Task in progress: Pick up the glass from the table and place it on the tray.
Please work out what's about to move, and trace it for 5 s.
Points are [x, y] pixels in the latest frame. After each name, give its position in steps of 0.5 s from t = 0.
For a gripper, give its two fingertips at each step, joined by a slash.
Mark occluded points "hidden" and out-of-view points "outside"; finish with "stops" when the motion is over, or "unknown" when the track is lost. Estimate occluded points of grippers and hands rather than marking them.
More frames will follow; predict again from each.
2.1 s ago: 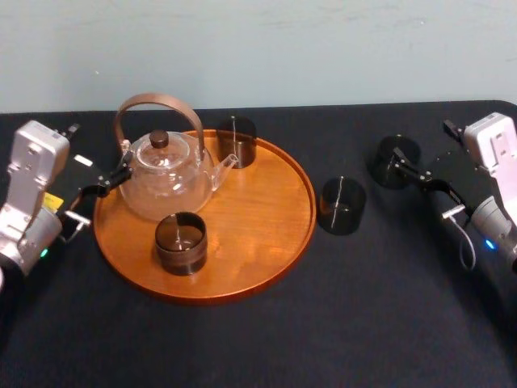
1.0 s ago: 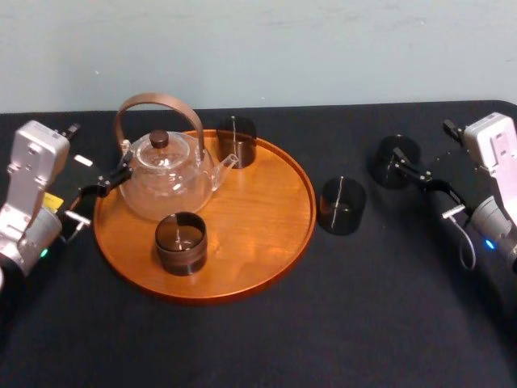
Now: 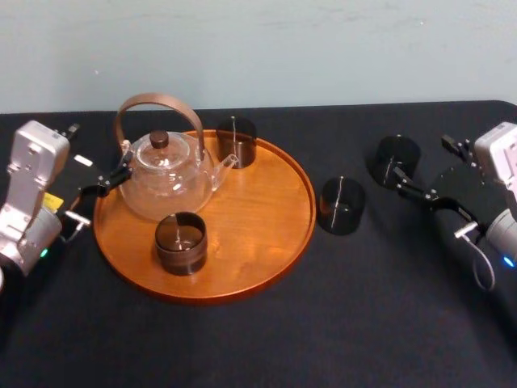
smoky glass cup: [342, 206] [342, 206] [342, 206] [342, 206] [342, 206] [342, 206] [342, 205] [341, 205] [341, 204] [335, 202] [307, 205]
robot's right gripper: [399, 174]/[444, 146] [383, 196]/[426, 168] [360, 217]/[400, 190] [348, 223]/[385, 197] [335, 227]/[371, 201] [333, 222]/[368, 196] [326, 217]/[360, 192] [317, 217]/[350, 192] [319, 216]/[350, 193] [318, 213]/[349, 187] [285, 219]/[314, 189]

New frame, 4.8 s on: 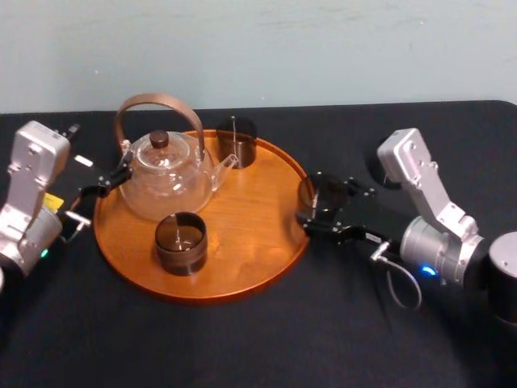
smoky glass cup: [322, 201] [285, 209] [260, 215] [253, 223] [248, 227] [246, 229] [245, 231] [245, 232] stops
robot's right gripper: [301, 215]/[331, 187] [264, 226]/[293, 194] [240, 231]/[268, 198] [231, 239]/[258, 206] [229, 242]/[256, 210] [226, 245]/[253, 212] [225, 246]/[252, 214] [225, 248]/[252, 215] [224, 249]/[254, 213] [229, 251]/[258, 217] [249, 259]/[279, 225]

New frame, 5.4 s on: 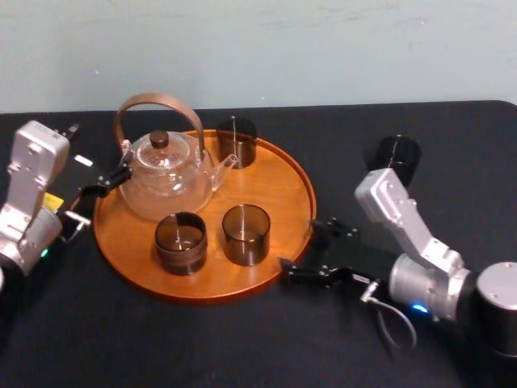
robot's right gripper: [283, 264]/[313, 230] [341, 258]/[374, 227] [397, 216]/[433, 193] [420, 192]/[457, 175] [399, 184]/[435, 166] [392, 175]/[427, 158] [389, 167]/[424, 151] [383, 161]/[417, 145] [375, 159]/[408, 143] stops

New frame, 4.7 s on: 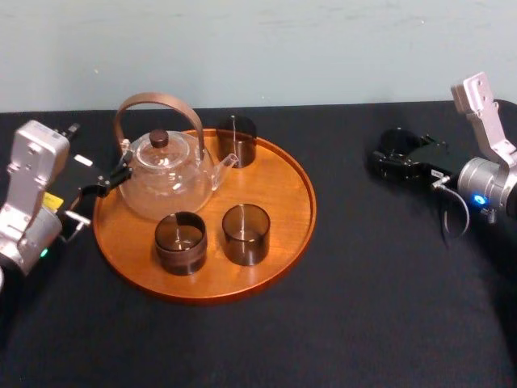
smoky glass cup: [396, 154] [398, 154] [397, 153] [391, 148] [373, 144] [347, 146] [323, 152] [305, 158] [293, 163] [284, 168] [280, 171]
robot's right gripper: [377, 158]/[407, 143] [379, 158]/[409, 144] [376, 157]/[406, 142] [370, 154]/[401, 136] [352, 152]/[382, 131] [327, 154]/[356, 132] [303, 162]/[332, 138] [284, 169]/[311, 143] [272, 174]/[298, 148] [265, 177]/[290, 151] [261, 181]/[287, 155]

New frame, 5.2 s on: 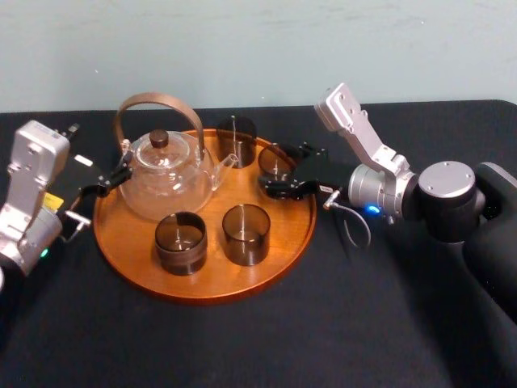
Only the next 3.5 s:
robot's right gripper: [261, 181]/[287, 155] [259, 184]/[284, 158] [258, 185]/[284, 159] [257, 186]/[285, 158] [261, 192]/[289, 165] [270, 203]/[298, 175] [301, 204]/[330, 176] [352, 186]/[384, 159]

